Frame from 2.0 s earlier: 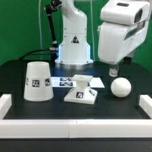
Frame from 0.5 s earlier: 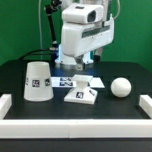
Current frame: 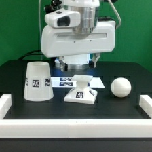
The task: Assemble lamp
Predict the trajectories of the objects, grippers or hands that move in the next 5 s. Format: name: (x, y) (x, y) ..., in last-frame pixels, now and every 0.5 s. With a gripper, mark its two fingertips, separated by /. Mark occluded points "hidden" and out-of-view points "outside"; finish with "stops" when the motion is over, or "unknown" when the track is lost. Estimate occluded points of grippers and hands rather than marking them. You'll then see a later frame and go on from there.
white lamp base: (81, 91) (81, 91) (81, 91) (81, 91) (81, 91) (81, 91) (81, 91) (87, 93) (101, 99) (112, 104) (122, 108)
gripper: (67, 70)/(89, 67) (67, 70)/(92, 70) (70, 71)/(94, 74) (73, 75)/(97, 77) (70, 77)/(94, 78) (69, 81)/(94, 82) (72, 81)/(91, 81) (74, 81)/(93, 82) (89, 89)/(110, 89) (94, 91)/(115, 90) (109, 97)/(131, 96)

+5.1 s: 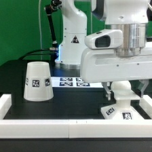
white lamp base: (124, 108) (133, 111) (135, 111) stops
gripper: (111, 99)/(133, 97) (125, 102)/(148, 100) (122, 102)/(151, 99) (115, 83)/(143, 82) (109, 80)/(135, 80) (107, 80)/(132, 81) (106, 81)/(131, 82) (110, 82)/(135, 82) (107, 82)/(131, 83) (108, 83)/(132, 83) (109, 88)/(133, 89)

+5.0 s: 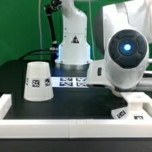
white lamp bulb: (121, 87) (121, 87) (120, 87) (117, 79) (117, 76) (118, 73) (120, 68) (122, 64) (127, 61) (132, 59) (135, 63)
gripper: (109, 88)/(133, 89) (110, 89)/(133, 90) (110, 90)/(129, 90) (107, 81)/(128, 81) (106, 76)/(128, 75) (106, 76)/(130, 74) (107, 74)/(131, 71) (109, 65)/(134, 63) (111, 62)/(136, 60) (118, 59)/(144, 57) (125, 63)/(151, 61)

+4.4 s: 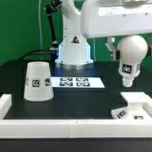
white lamp bulb: (131, 59) (134, 63) (137, 67) (139, 70) (140, 73) (141, 75) (139, 75) (136, 75) stops
gripper: (119, 59)/(145, 56) (123, 63)/(149, 61) (126, 65)/(151, 63) (127, 69)/(151, 67) (129, 75)/outside (131, 75)/outside (127, 69)/outside (125, 58)/outside (122, 61)/(151, 59) (122, 65)/(151, 61) (122, 69)/(151, 65)

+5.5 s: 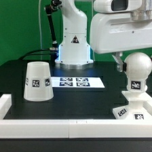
gripper: (125, 70)/(149, 67) (125, 70)/(149, 67) (122, 67)/(149, 69) (123, 66)/(146, 71) (126, 66)/(144, 71) (120, 66)/(149, 70) (118, 68)/(151, 68) (121, 70)/(151, 66) (126, 71)/(148, 65) (129, 72)/(141, 65) (130, 72)/(140, 66)

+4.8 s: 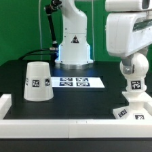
white lamp bulb: (135, 75) (136, 75) (137, 75) (137, 75) (138, 75) (138, 76) (138, 76) stops
gripper: (130, 72)/(140, 66) (127, 72)/(144, 67) (123, 70)/(148, 68) (122, 69)/(150, 69) (125, 68)/(149, 71) (130, 67)/(147, 73) (129, 67)/(147, 73) (126, 68)/outside (124, 70)/outside (124, 71)/outside (131, 73)/(150, 67)

